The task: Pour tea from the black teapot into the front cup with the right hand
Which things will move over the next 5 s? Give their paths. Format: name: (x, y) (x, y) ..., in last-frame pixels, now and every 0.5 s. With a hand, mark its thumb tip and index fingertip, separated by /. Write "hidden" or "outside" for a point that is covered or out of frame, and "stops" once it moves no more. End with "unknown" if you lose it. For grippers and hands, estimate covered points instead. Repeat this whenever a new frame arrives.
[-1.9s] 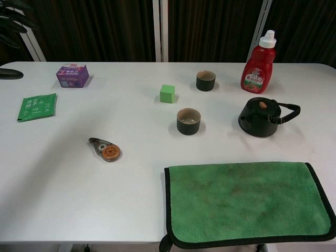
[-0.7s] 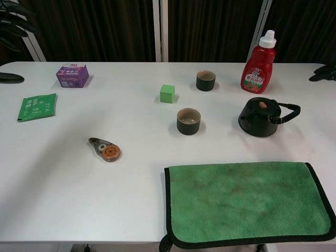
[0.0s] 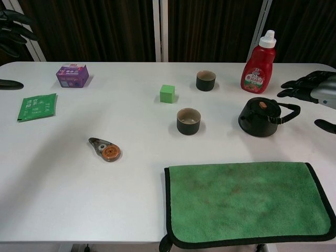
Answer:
left robot hand: (24, 86)/(38, 39) (22, 86)/(36, 40) (17, 81)/(31, 36) (15, 84)/(29, 41) (12, 82)/(25, 40) (18, 88)/(32, 45) (17, 88)/(32, 45) (15, 84)/(29, 42) (14, 84)/(27, 42) (14, 85)/(26, 43) (13, 86)/(26, 45)
right robot hand: (314, 122)/(277, 96) (295, 127)/(257, 93) (278, 114)/(243, 83) (262, 101)/(232, 68) (258, 94)/(226, 66) (287, 101)/(247, 74) (285, 107)/(255, 91) (283, 112)/(265, 105) (281, 114)/(268, 108) (277, 116)/(270, 107) (272, 113)/(272, 105)

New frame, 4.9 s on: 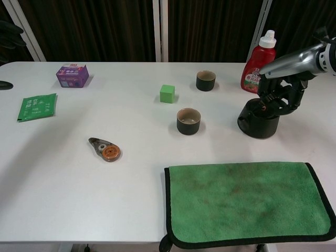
black teapot: (260, 117) (261, 118) (261, 120) (264, 113) (267, 109) (266, 104) (245, 90) (225, 90) (215, 91) (212, 88) (211, 88)
left robot hand: (13, 86)/(26, 45) (12, 87)/(25, 46) (11, 89)/(25, 47) (12, 90)/(26, 49) (13, 91)/(27, 51) (13, 91)/(27, 51) (6, 86)/(19, 46) (1, 83)/(13, 44) (0, 83)/(10, 42) stops
right robot hand: (273, 113)/(272, 106) (270, 111)/(272, 104) (267, 110)/(271, 97) (265, 105)/(272, 86) (257, 91)/(270, 82) (246, 77)/(263, 78) (224, 67)/(240, 70) (202, 68)/(219, 70) (190, 71)/(207, 72) (184, 73)/(202, 73) (183, 73)/(201, 73)

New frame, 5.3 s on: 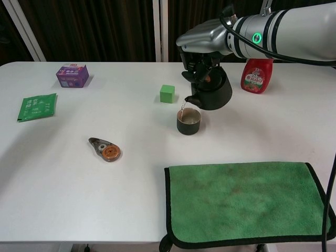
black teapot: (211, 87) (214, 86) (216, 86) (215, 86) (216, 86) (213, 87) (209, 82) (225, 81) (261, 92) (267, 106) (265, 111)
left robot hand: (0, 83)/(9, 42) (0, 83)/(11, 43) (0, 83)/(11, 43) (0, 83)/(10, 43) (0, 83)/(10, 43) (0, 83)/(10, 44) (0, 83)/(10, 43) (2, 84)/(13, 44) (6, 88)/(20, 48) (6, 89)/(19, 49) (4, 88)/(17, 48)
right robot hand: (182, 74)/(200, 73) (185, 72)/(203, 72) (186, 72)/(205, 71) (187, 72)/(204, 72) (187, 72)/(205, 72) (186, 70)/(204, 71) (187, 58)/(204, 62) (211, 49)/(226, 54) (252, 59)/(266, 65) (255, 81)/(270, 85) (252, 86)/(267, 91)

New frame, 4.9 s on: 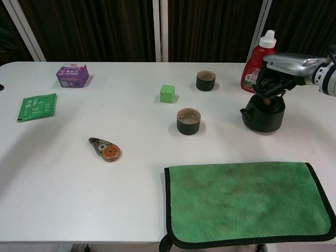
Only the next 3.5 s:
right robot hand: (252, 86)/(267, 90) (253, 88)/(267, 92) (253, 89)/(268, 93) (253, 89)/(268, 93) (251, 92)/(266, 92) (246, 98)/(262, 89) (246, 98)/(250, 80) (276, 80)/(272, 31)

